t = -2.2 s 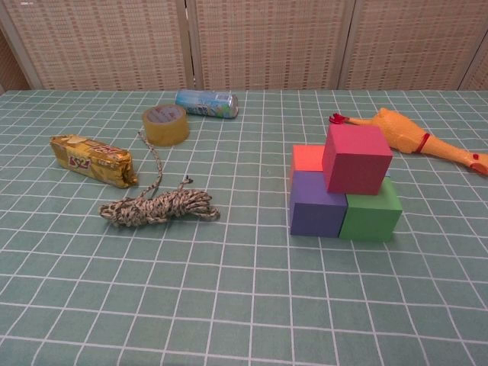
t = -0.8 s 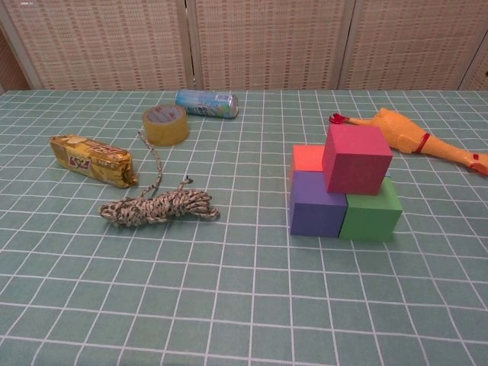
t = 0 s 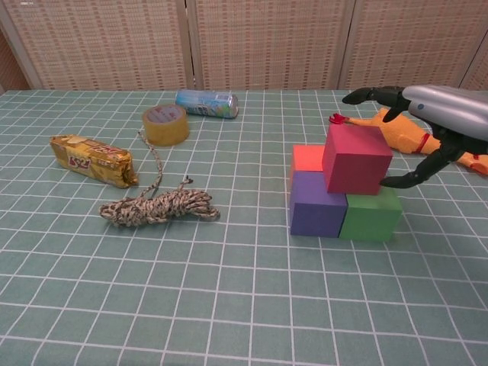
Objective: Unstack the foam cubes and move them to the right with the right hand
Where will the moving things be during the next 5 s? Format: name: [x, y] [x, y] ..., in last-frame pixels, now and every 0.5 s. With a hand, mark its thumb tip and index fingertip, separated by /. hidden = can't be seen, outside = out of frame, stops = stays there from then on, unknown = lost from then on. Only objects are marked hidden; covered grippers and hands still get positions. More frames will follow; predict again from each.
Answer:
crimson foam cube: [355, 159] [355, 157] [405, 134] [449, 163] [486, 207] stops
green foam cube: [370, 208] [370, 209] [371, 209] [371, 209] [371, 209] [371, 209] [371, 209] [370, 209] [367, 210] [360, 216] [359, 218]
light blue foam cube: [361, 176] [361, 176] [361, 176] [361, 176] [361, 176] [361, 176] [361, 176] [354, 176] [336, 177] [325, 179] [323, 180]
orange-red foam cube: [313, 172] [313, 170] [313, 170] [313, 170] [313, 170] [313, 170] [313, 170] [308, 169] [292, 169] [283, 168] [281, 168]
purple foam cube: [317, 204] [317, 202] [316, 202] [316, 202] [316, 202] [316, 202] [316, 202] [314, 203] [302, 206] [296, 209] [294, 210]
right robot hand: [382, 182]/[344, 101] [364, 176]/[335, 119] [408, 151]/[386, 98] outside outside [482, 181]/[443, 116] [444, 214]/[406, 161] [411, 213]/[378, 162] [396, 223]/[361, 167] [392, 238]/[353, 173] [403, 247]/[359, 179]

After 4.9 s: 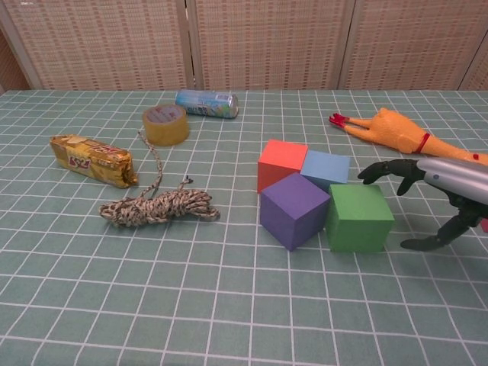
green foam cube: [359, 218] [357, 218] [335, 221] [330, 232] [315, 230] [305, 226] [305, 226] [306, 229] [361, 210] [461, 269] [484, 280]
purple foam cube: [294, 210] [294, 210] [274, 208] [273, 208] [261, 208] [247, 208] stops
right robot hand: [403, 244]/[359, 177] [403, 258]/[358, 185] [377, 249]/[344, 189] [376, 234]/[376, 208] [367, 247]/[339, 195] [356, 252]/[322, 183] [342, 263]/[305, 178] [313, 256]/[290, 194] [370, 238]/[342, 174] [465, 296]/[428, 230] [486, 295]/[425, 209]

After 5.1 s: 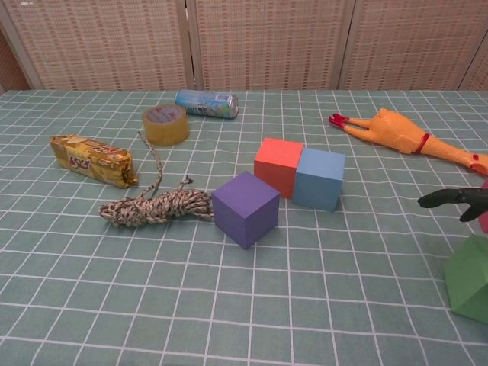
light blue foam cube: [319, 178] [319, 178] [319, 178] [318, 178] [318, 177] [329, 172] [395, 157] [436, 158] [438, 172] [432, 186] [432, 186]
right robot hand: [486, 292]/[419, 201] [416, 237]/[373, 147] [345, 204]/[325, 129] [325, 195]/[309, 132] [322, 190]/[309, 143] [334, 185]/[325, 150] [401, 171]/[389, 133] [443, 170]/[426, 129] [429, 174]/[408, 120] [397, 172]/[371, 100] [323, 182]/[300, 120]

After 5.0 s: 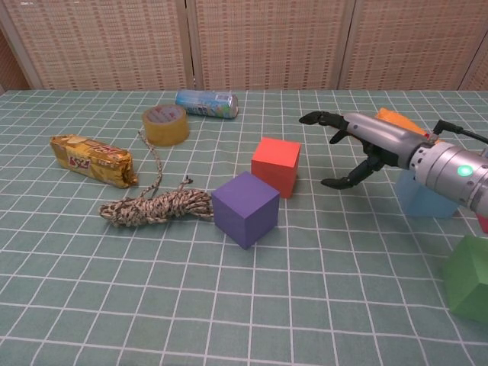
orange-red foam cube: [275, 167] [275, 167] [274, 167] [281, 166] [324, 171] [368, 192] [384, 213] [394, 224] [412, 232] [406, 252] [402, 255]
right robot hand: [323, 182]/[300, 120] [290, 178]/[273, 115] [275, 176]/[262, 129] [280, 176]/[269, 139] [326, 183]/[310, 144] [373, 205]/[352, 164] [391, 227]/[359, 179] [404, 237]/[360, 178] [427, 233]/[375, 155] [454, 206]/[413, 118] [486, 153]/[470, 77]

